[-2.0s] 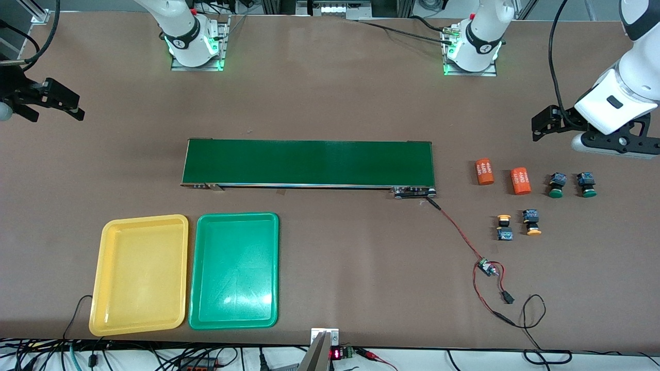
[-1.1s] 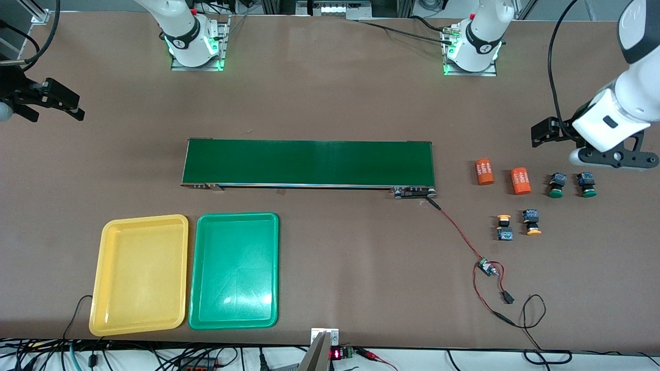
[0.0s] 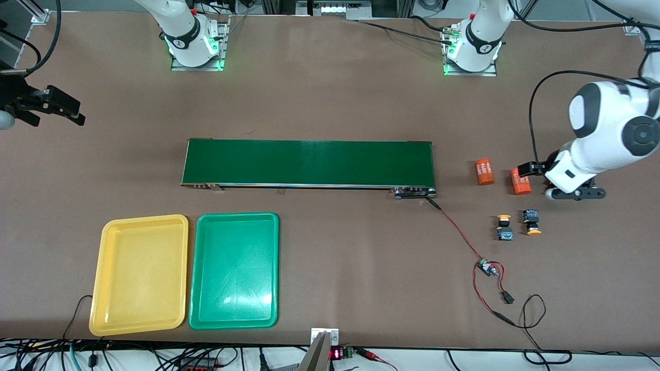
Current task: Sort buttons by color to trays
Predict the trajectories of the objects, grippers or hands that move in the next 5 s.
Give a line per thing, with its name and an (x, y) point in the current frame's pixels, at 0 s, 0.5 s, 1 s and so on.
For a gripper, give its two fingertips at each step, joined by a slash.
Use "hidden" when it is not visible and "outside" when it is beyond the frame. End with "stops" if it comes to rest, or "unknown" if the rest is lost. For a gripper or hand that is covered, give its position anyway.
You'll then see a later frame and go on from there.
orange cylinder: (521, 181) (522, 182) (522, 182) (507, 179) (466, 170) (426, 161) (410, 159) (401, 159) (392, 160) (384, 160) (377, 160)
robot's left gripper: (520, 175)/(550, 174) (514, 185)/(542, 185) (513, 187)/(530, 187) (514, 184)/(530, 186) (469, 152)/(483, 160) (422, 147)/(431, 160) (404, 151)/(406, 166) (419, 154)/(426, 182) (456, 168)/(482, 187) (494, 205)/(526, 208) (491, 227)/(520, 228)
robot's right gripper: (40, 123)/(82, 122) (37, 99)/(80, 97) (48, 120)/(90, 118) (27, 118)/(71, 119) (32, 142)/(75, 142) (35, 137)/(79, 137) (47, 146)/(89, 146) (55, 143)/(96, 145) (51, 150)/(92, 153) (55, 154)/(95, 156) (55, 154)/(96, 156)

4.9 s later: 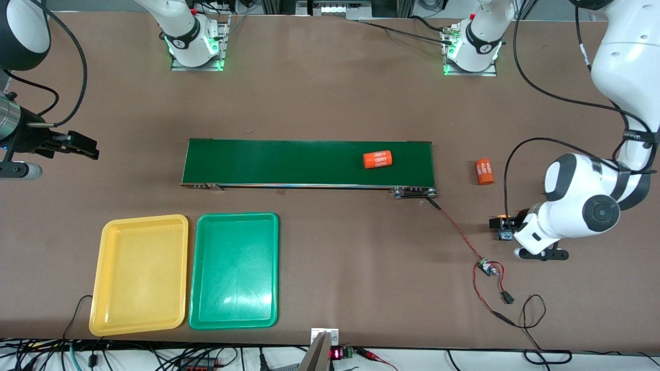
orange cylinder: (377, 160) (371, 160) (365, 160) (358, 159) (351, 159) (344, 159) (337, 159) (332, 159) (325, 159) (319, 159) (313, 159)
yellow push button: (504, 227) (504, 226) (501, 223) (476, 201) (429, 166) (406, 162) (401, 162) (395, 162) (389, 162) (383, 162) (377, 161)
yellow push button: hidden hidden hidden hidden (532, 222) (532, 222) hidden (532, 222) (531, 222) (515, 211) (490, 194)
robot's left gripper: (492, 226)/(521, 226) (493, 235)/(521, 237) (494, 232)/(507, 233) (469, 208)/(483, 207) (413, 172)/(427, 173) (400, 171)/(421, 171) (442, 195)/(473, 189) (513, 217)/(545, 214) (522, 223)/(552, 224) (521, 222)/(539, 223) (511, 218)/(523, 219)
robot's right gripper: (55, 154)/(96, 156) (59, 155)/(100, 156) (60, 157)/(101, 158) (61, 155)/(102, 156) (66, 159)/(106, 160) (65, 154)/(105, 154) (58, 149)/(98, 150) (43, 144)/(84, 146) (48, 140)/(88, 141) (57, 145)/(96, 147) (58, 139)/(97, 141)

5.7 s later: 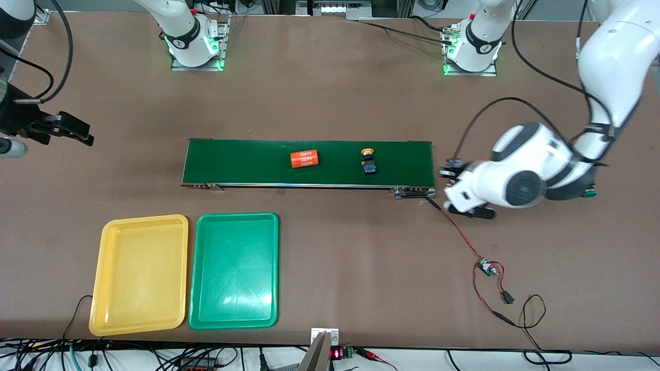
orange cylinder: (304, 159) (297, 159) (291, 159) (286, 159) (279, 159) (274, 159) (268, 158) (262, 158) (256, 158) (250, 158) (243, 158)
orange cylinder: hidden (485, 171) (485, 171) hidden (485, 171) (484, 171) (484, 173) (477, 169) (450, 169) (424, 169) (410, 167)
yellow push button: (368, 161) (361, 161) (355, 161) (350, 161) (344, 161) (339, 161) (333, 161) (326, 161) hidden hidden hidden
yellow push button: (454, 170) (416, 163) (402, 159) (397, 159) (391, 159) (385, 159) (379, 159) (373, 159) (367, 159) (361, 159) (354, 159)
robot's left gripper: (446, 172)/(458, 174) (402, 159)/(414, 160) (403, 165)/(431, 167) (455, 180)/(486, 179) (481, 182)/(510, 181) (472, 169)/(497, 169) (475, 172)/(489, 172) (467, 169)/(482, 167) (439, 171)/(450, 161) (412, 175)/(420, 162) (401, 173)/(405, 159)
robot's right gripper: (51, 141)/(91, 142) (45, 133)/(86, 132) (42, 132)/(84, 132) (38, 132)/(81, 133) (61, 138)/(102, 137) (89, 155)/(129, 152) (128, 167)/(166, 161) (190, 167)/(226, 162) (242, 158)/(275, 157) (277, 150)/(307, 149) (289, 162)/(317, 159)

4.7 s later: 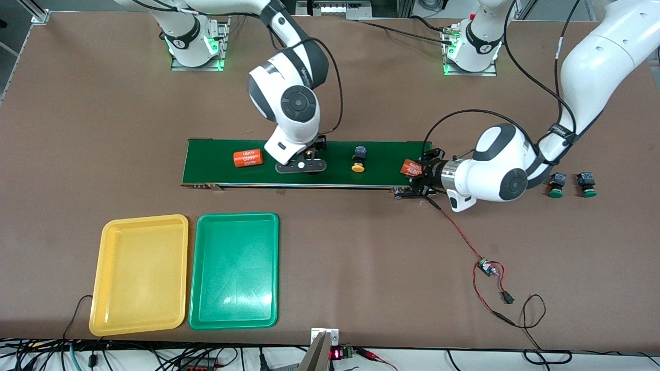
orange cylinder: (247, 158) (241, 158) (235, 158) (229, 158) (223, 158) (217, 157) (210, 157) (204, 157) (199, 157) (193, 157) hidden
orange cylinder: (415, 169) (409, 165) (405, 158) (400, 156) (393, 162) (386, 165) (381, 161) (374, 161) (368, 164) (361, 163) (357, 161)
yellow push button: hidden hidden hidden hidden (217, 206) (177, 231) (172, 244) stops
yellow push button: (359, 159) (352, 159) (346, 159) (340, 159) (333, 159) (327, 159) (322, 159) (315, 159) (309, 159) (303, 159) (298, 159)
green push button: (557, 185) (557, 185) hidden hidden hidden hidden (557, 185) (556, 185) (554, 184) (545, 188) (511, 184)
robot's left gripper: (406, 176)/(412, 163) (401, 172)/(405, 158) (409, 182)/(414, 154) (440, 192)/(454, 165) (469, 199)/(493, 181) (502, 196)/(531, 190) (543, 194)/(572, 199) (548, 189)/(576, 197) (542, 181)/(561, 186) (539, 190)/(552, 194) (503, 185)/(514, 192)
robot's right gripper: (285, 152)/(314, 151) (288, 164)/(315, 161) (295, 165)/(307, 164) (278, 179)/(291, 179) (200, 211)/(213, 212) (168, 238)/(180, 237) (168, 251)/(181, 247) (163, 253)/(175, 249) (157, 255)/(182, 247) (170, 235)/(201, 227) (204, 204)/(236, 199)

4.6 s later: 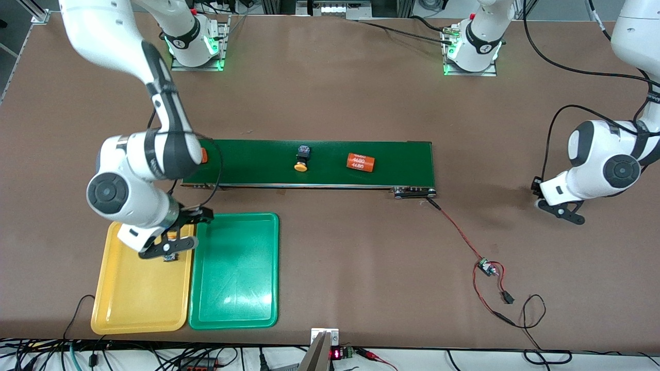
orange cylinder: (192, 157) hidden (174, 162) (164, 169) (155, 175) (155, 175) (155, 175) (155, 175) hidden (155, 175) (155, 175)
orange cylinder: (360, 163) (356, 161) (349, 161) (343, 161) (337, 161) (332, 161) (325, 161) (318, 161) (312, 160) (305, 160) (299, 160)
yellow push button: (302, 159) (297, 159) (291, 158) hidden hidden hidden hidden (181, 221) (133, 245) (136, 259) (138, 260)
green push button: (543, 189) (502, 182) (448, 170) (424, 167) (401, 164) (394, 164) (387, 164) (381, 164) (374, 164) (368, 164) (362, 163)
green push button: hidden (587, 184) (587, 184) (587, 184) (587, 184) hidden hidden (587, 184) (586, 185) (563, 184) (504, 176)
robot's left gripper: (535, 192)/(547, 197) (494, 182)/(505, 188) (433, 168)/(445, 169) (395, 158)/(408, 159) (400, 167)/(428, 168) (466, 185)/(494, 178) (551, 184)/(580, 181) (570, 186)/(599, 185) (573, 184)/(591, 184) (574, 184)/(587, 185) (513, 179)/(526, 180)
robot's right gripper: (176, 228)/(207, 221) (212, 199)/(244, 194) (253, 174)/(283, 175) (261, 159)/(290, 161) (262, 150)/(288, 151) (264, 152)/(276, 153) (247, 174)/(261, 176) (182, 215)/(195, 217) (122, 241)/(136, 238) (129, 256)/(143, 252) (128, 247)/(159, 241)

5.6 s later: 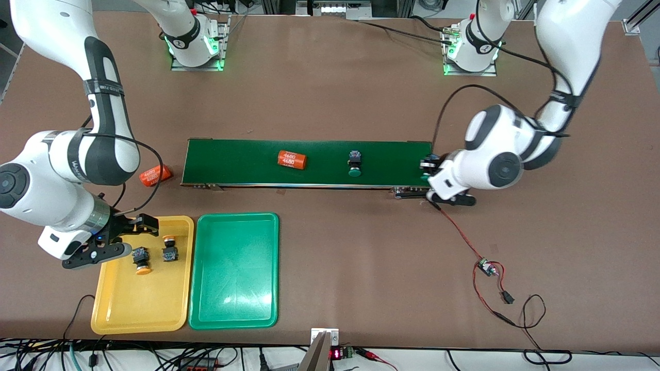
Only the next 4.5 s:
orange cylinder: (292, 160) (285, 160) (278, 160) (272, 159) (265, 159) (259, 159) (253, 159) (247, 159) (241, 159) hidden
green push button: (354, 163) (348, 163) (341, 163) (335, 163) (331, 163) hidden hidden hidden hidden hidden
green push button: (428, 167) (402, 163) (397, 163) (390, 163) (384, 163) (377, 163) (371, 163) (365, 162) (359, 162) (354, 162)
robot's left gripper: (423, 166)/(435, 167) (397, 160)/(413, 161) (416, 175)/(445, 174) (507, 159)/(543, 163) (555, 146)/(598, 149) (552, 137)/(594, 139) (554, 137)/(596, 140) (552, 137)/(594, 140) stops
robot's right gripper: (122, 242)/(155, 233) (104, 212)/(139, 206) (114, 203)/(148, 199) (182, 181)/(216, 178) (238, 168)/(271, 168) (277, 159)/(308, 159) (291, 156)/(320, 155) (293, 159)/(318, 158) (297, 164)/(309, 164) (269, 199)/(282, 200)

